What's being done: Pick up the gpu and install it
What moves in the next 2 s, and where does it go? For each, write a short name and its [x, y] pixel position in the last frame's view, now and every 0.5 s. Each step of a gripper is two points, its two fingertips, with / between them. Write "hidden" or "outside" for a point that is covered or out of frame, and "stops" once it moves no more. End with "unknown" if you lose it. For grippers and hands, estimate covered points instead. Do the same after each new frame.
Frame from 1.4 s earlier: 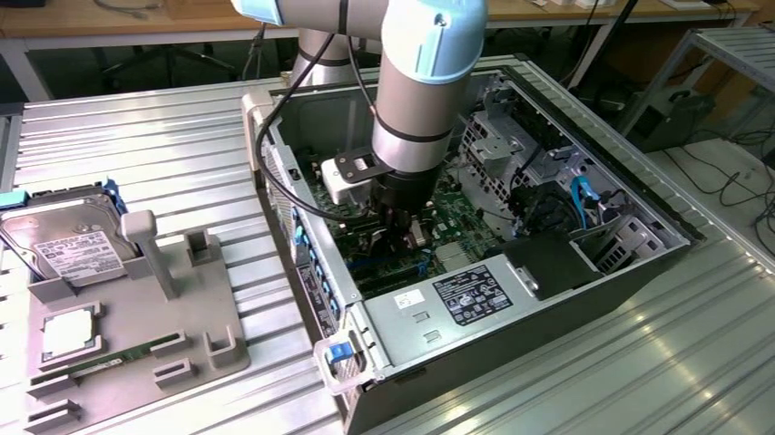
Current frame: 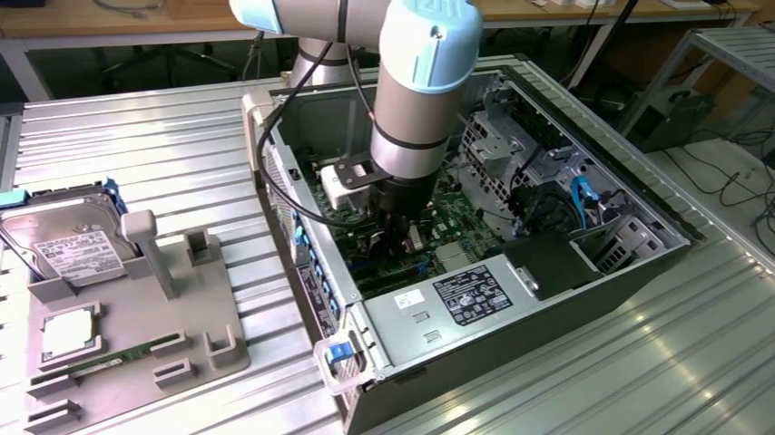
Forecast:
gripper: [385, 246]/[390, 257] [384, 246]/[390, 257] [384, 242]/[392, 256] [387, 230]/[395, 245] [390, 218]/[398, 233]

